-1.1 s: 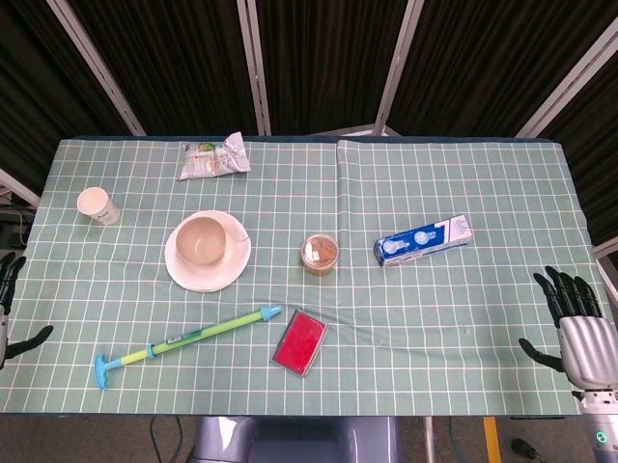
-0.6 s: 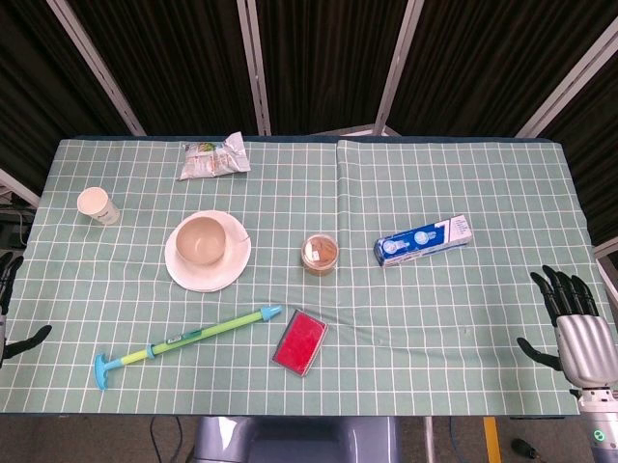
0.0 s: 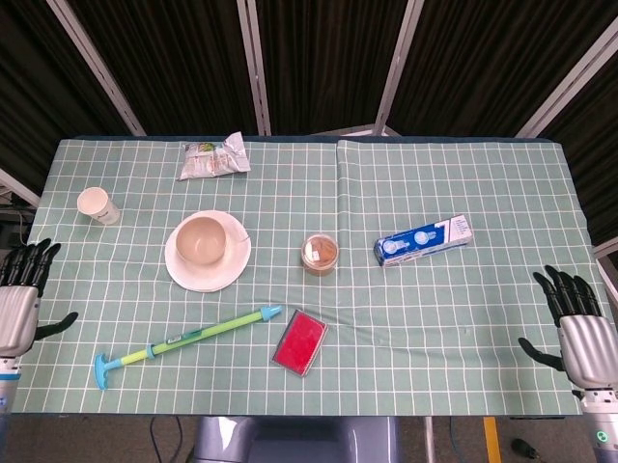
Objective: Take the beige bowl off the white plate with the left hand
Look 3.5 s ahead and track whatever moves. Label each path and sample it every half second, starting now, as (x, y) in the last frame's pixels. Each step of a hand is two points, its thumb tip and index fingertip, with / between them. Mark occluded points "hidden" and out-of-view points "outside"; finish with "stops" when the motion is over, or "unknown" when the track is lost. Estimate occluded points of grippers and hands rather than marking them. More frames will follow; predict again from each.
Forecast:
beige bowl: (201, 241) (201, 241) (201, 241) (202, 239) (187, 254) (160, 281) (144, 304) (144, 304)
left robot hand: (76, 314)/(59, 245) (141, 277)/(144, 240) (181, 269)/(185, 243) (192, 263)/(194, 252) (175, 279)/(176, 273) (144, 307)/(146, 301) (127, 329)/(128, 323) (124, 335)/(131, 278)
right robot hand: (520, 340)/(534, 274) (522, 339)/(538, 272) (531, 335)/(551, 269) (531, 334)/(552, 268) (529, 335)/(549, 269) stops

